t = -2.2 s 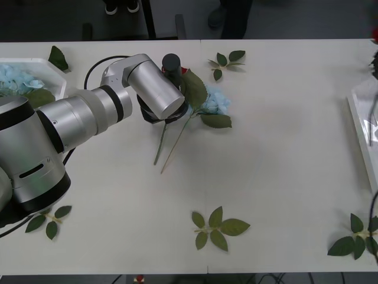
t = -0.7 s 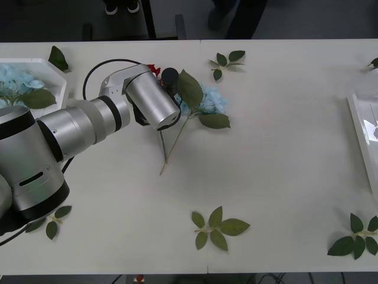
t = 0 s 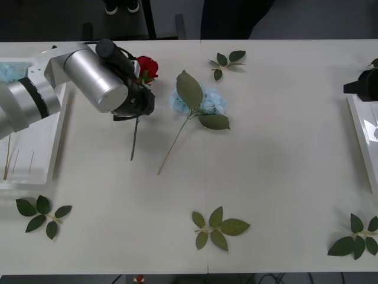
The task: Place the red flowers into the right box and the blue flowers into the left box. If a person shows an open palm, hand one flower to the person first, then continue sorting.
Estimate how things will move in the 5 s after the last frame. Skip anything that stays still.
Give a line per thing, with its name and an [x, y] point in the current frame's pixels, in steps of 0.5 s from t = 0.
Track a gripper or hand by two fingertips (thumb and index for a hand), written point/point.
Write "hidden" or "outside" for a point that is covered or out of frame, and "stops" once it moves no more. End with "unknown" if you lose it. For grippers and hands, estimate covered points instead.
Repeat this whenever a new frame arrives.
red rose: [142, 102] [134, 85] [141, 68] [172, 51] [202, 35] [221, 29] [232, 30] [243, 32] hidden hidden hidden
human hand: outside outside [201, 32]/[213, 56] [199, 32]/[211, 56] [198, 32]/[210, 55] [195, 32]/[207, 56] [191, 33]/[203, 57] [186, 34]/[199, 58] [191, 26]/[202, 44] [197, 15]/[206, 26] [204, 5]/[211, 8]
robot's left gripper: [143, 108]/[142, 108] [131, 101]/[130, 101] [139, 76]/[138, 76] [169, 33]/[169, 33] [199, 28]/[199, 28] [250, 36]/[250, 36] [255, 35]/[255, 35] [254, 35]/[254, 35] [263, 41]/[240, 26] [250, 40]/[223, 25] [216, 68]/[194, 51]
robot's right gripper: [349, 88]/[371, 86] [288, 92]/[307, 89] [274, 92]/[292, 90] [278, 91]/[295, 91] [287, 64]/[293, 66] [249, 77]/[254, 69] [241, 74]/[245, 70] [233, 76]/[233, 76] [268, 60]/[268, 60] outside outside

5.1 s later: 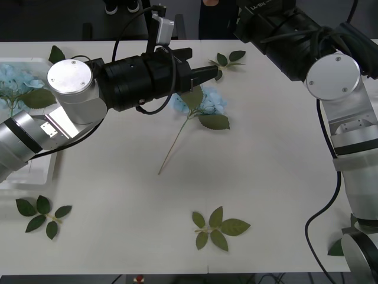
blue hydrangea: [194, 115] [194, 115] [194, 115] [194, 115] [194, 115] [194, 115] [194, 115] [194, 115] [194, 115] [190, 113] [185, 111]
robot's left gripper: [215, 68]/[193, 52] [194, 78]/[174, 67] [134, 105]/[115, 96] [131, 103]/[111, 95] [134, 102]/[113, 108] [116, 97]/[82, 106] [163, 116]/[130, 125] [202, 121]/[172, 131] [202, 129]/[173, 135] [191, 130]/[172, 133] [183, 131]/[183, 131]
robot's right gripper: outside outside outside [254, 27]/[279, 15] [283, 48]/[299, 31] [273, 91]/[284, 69] [253, 103]/[264, 82] [267, 104]/[274, 82] [270, 96]/[277, 75] stops

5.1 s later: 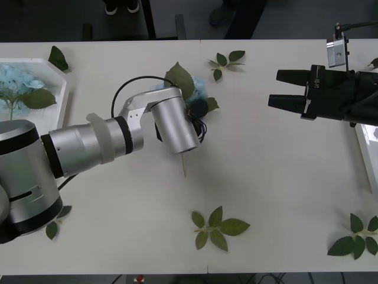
blue hydrangea: [184, 110] [151, 92] [118, 75] [109, 61] [141, 38] [180, 13] [196, 4] [199, 1] [200, 1] [202, 1] [219, 0]
human hand: outside outside [180, 60]/[198, 89] [179, 54]/[197, 83] [183, 54]/[199, 81] [179, 60]/[200, 69] outside outside outside outside outside
robot's left gripper: [182, 130]/[182, 130] [134, 120]/[134, 120] [98, 101]/[98, 101] [89, 97]/[89, 97] [149, 58]/[148, 58] [190, 14]/[190, 14] outside outside outside outside outside

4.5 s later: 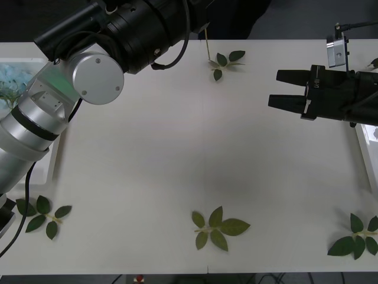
blue hydrangea: [202, 1] [219, 0] hidden hidden hidden hidden hidden hidden hidden [198, 30] [198, 30]
robot's left gripper: outside outside outside outside outside [207, 30]/[181, 31] [147, 96]/[132, 109] [133, 98]/[128, 128] [109, 124]/[104, 156] [93, 144]/[89, 155] [87, 149]/[95, 131]

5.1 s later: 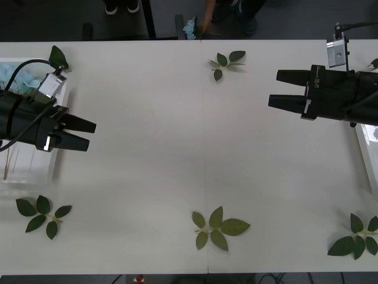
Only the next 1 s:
blue hydrangea: [198, 30] [227, 4] hidden
robot's left gripper: [88, 145]/[95, 129] [98, 143]/[106, 133] [111, 156]/[116, 149]

